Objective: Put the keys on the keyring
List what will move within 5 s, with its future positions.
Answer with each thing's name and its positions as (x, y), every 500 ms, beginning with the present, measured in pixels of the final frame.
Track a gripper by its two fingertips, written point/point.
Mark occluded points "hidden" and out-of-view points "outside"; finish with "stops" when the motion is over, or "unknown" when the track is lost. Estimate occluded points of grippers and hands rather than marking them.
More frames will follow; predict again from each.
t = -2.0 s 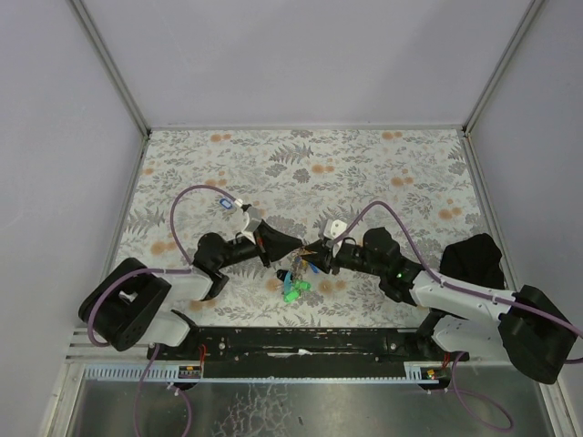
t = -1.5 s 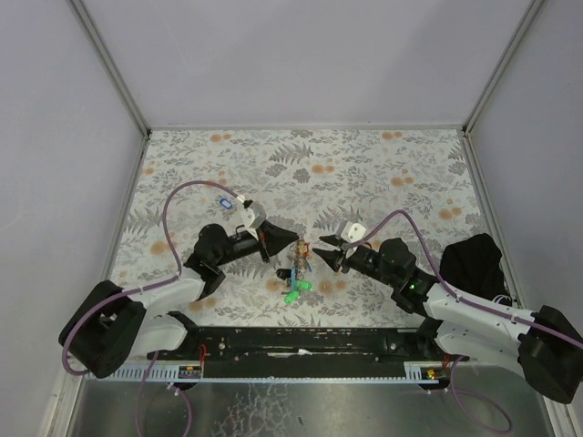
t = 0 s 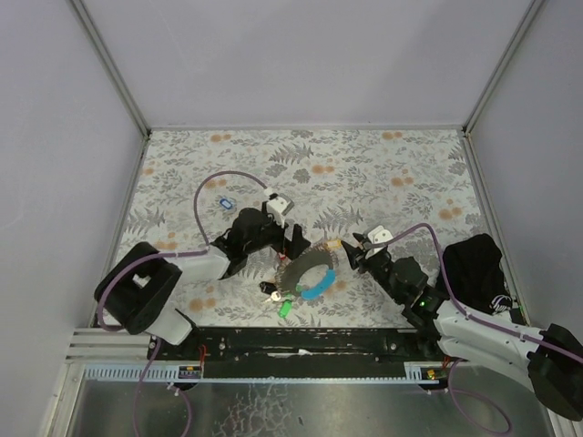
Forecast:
key with blue tag: (226, 204) hidden hidden hidden hidden (278, 226) (278, 226) hidden (303, 232) stops
robot's left gripper: (289, 225)/(310, 241) (242, 206)/(271, 200) (217, 208)/(243, 198) (221, 209)/(235, 203) (235, 212)/(241, 210) (269, 223)/(271, 222) (270, 219)/(280, 217) (274, 227)/(284, 225) (291, 225)/(296, 224) (298, 219)/(311, 219) (307, 254)/(320, 257)
robot's right gripper: (342, 240)/(352, 233) (341, 241)/(352, 234) (340, 243)/(350, 235) (337, 246)/(346, 238) (336, 246)/(345, 238) (335, 246)/(344, 238) (332, 248)/(341, 240) (332, 248)/(340, 240) (332, 248)/(339, 241) (329, 244)/(336, 237) (337, 256)/(344, 250)

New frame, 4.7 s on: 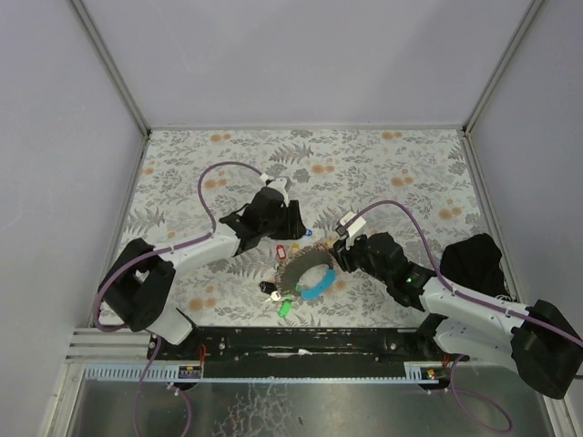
large keyring with blue handle and colored tags: (304, 273) (304, 273) (303, 273) (285, 263) (283, 263) (283, 262) (283, 262) (281, 258) (285, 261) (290, 264) (290, 264)
robot's left gripper: (293, 230)/(306, 231) (322, 269)/(335, 274) (304, 276)/(317, 281) (266, 267)/(281, 268) (274, 263)/(288, 264) (277, 266)/(290, 266) (277, 265)/(291, 266) (276, 263)/(289, 265) (278, 266)/(290, 269) stops
robot's right gripper: (329, 249)/(336, 243) (340, 254)/(348, 249) (335, 258)/(344, 251) (320, 272)/(326, 264) (309, 276)/(312, 271) (306, 273)/(309, 267) (307, 264)/(307, 264) (302, 260)/(302, 260) (308, 270)/(308, 270) (315, 269)/(315, 269) (315, 268)/(317, 267)

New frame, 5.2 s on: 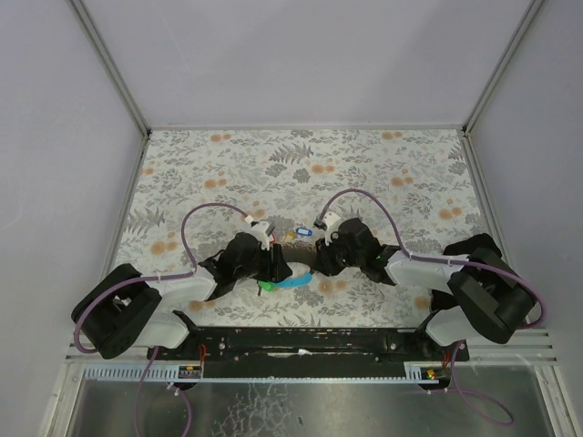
robot's left gripper: (280, 269)/(292, 272) (280, 269)/(293, 272) (280, 269)/(293, 272) (280, 269)/(293, 272) (281, 267)/(292, 270) (279, 246)/(290, 252) (277, 228)/(286, 237) (285, 236)/(291, 247) (292, 242)/(294, 247) (294, 246)/(294, 246) (294, 246)/(294, 247)
robot's right gripper: (313, 266)/(315, 264) (309, 270)/(313, 266) (311, 271)/(315, 267) (315, 269)/(316, 268) (311, 263)/(311, 263) (307, 245)/(307, 245) (303, 242)/(303, 242) (302, 242)/(302, 242) (297, 244)/(297, 244) stops

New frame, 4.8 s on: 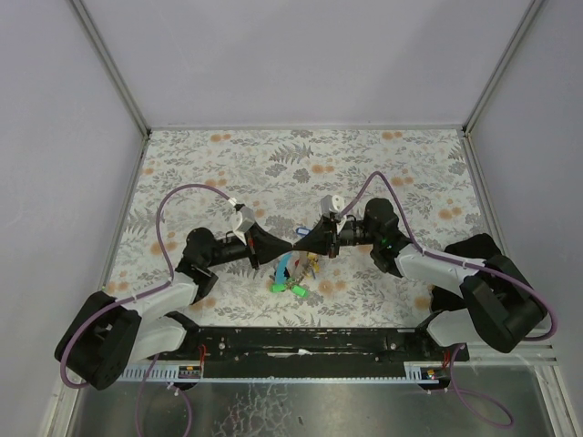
large keyring with blue handle and colored tags: (292, 269) (287, 273) (288, 275) (288, 275) (288, 275) (288, 273) (287, 269) (287, 264) (281, 259) (274, 254) (274, 254)
robot's left gripper: (294, 246)/(294, 246) (293, 247)/(293, 247) (293, 248)/(293, 248) (293, 248)/(293, 248) (293, 245)/(294, 249) (294, 245)/(295, 250) (295, 249)/(296, 250) (290, 239)/(290, 239) (267, 222)/(267, 222) (259, 219)/(259, 219) (259, 219)/(259, 219)
robot's right gripper: (294, 246)/(294, 246) (299, 241)/(299, 235) (298, 245)/(298, 239) (294, 248)/(294, 247) (295, 247)/(295, 247) (295, 248)/(295, 248) (294, 248)/(294, 248) (296, 243)/(297, 236) (305, 230)/(310, 221) (294, 229)/(299, 221) (288, 224)/(293, 218)

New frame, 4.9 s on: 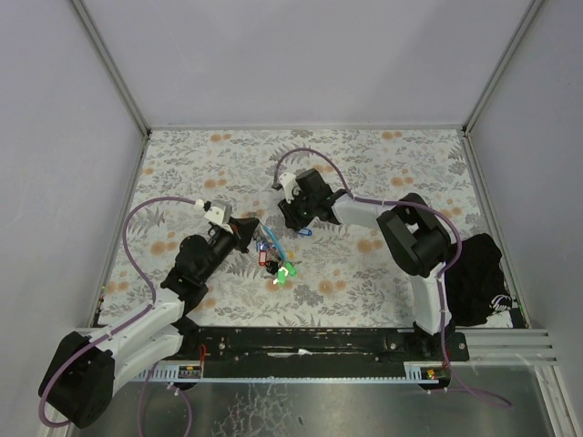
key with blue tag: (303, 232) (309, 234) (329, 250) (338, 257) stops
robot's right gripper: (287, 225)/(293, 220) (305, 224)/(309, 221) (330, 246)/(334, 243) (325, 246)/(330, 243) (327, 254)/(331, 252) (328, 250)/(334, 247) (330, 254)/(335, 252) (332, 254)/(332, 254) (330, 245)/(330, 245) (334, 242)/(334, 242) (327, 247)/(327, 247)

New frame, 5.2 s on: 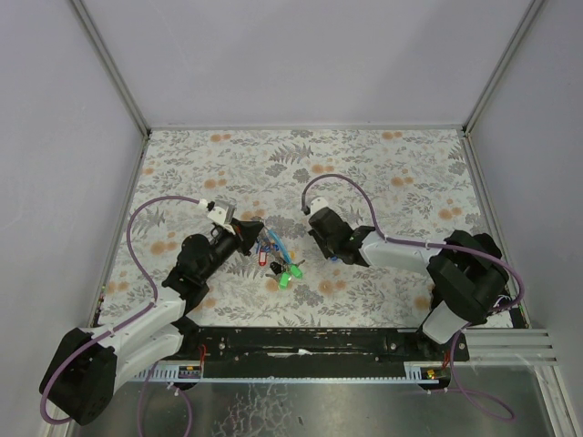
key with blue tag: (333, 256) (337, 259) (340, 260) (340, 261) hidden hidden hidden (325, 241) stops
robot's right gripper: (328, 244)/(328, 244) (341, 247)/(341, 247) (339, 251)/(340, 250) (333, 256)/(344, 248) (334, 275)/(347, 268) (309, 255)/(321, 249) (320, 241)/(329, 235) (333, 236)/(338, 234) (331, 239)/(335, 238) stops

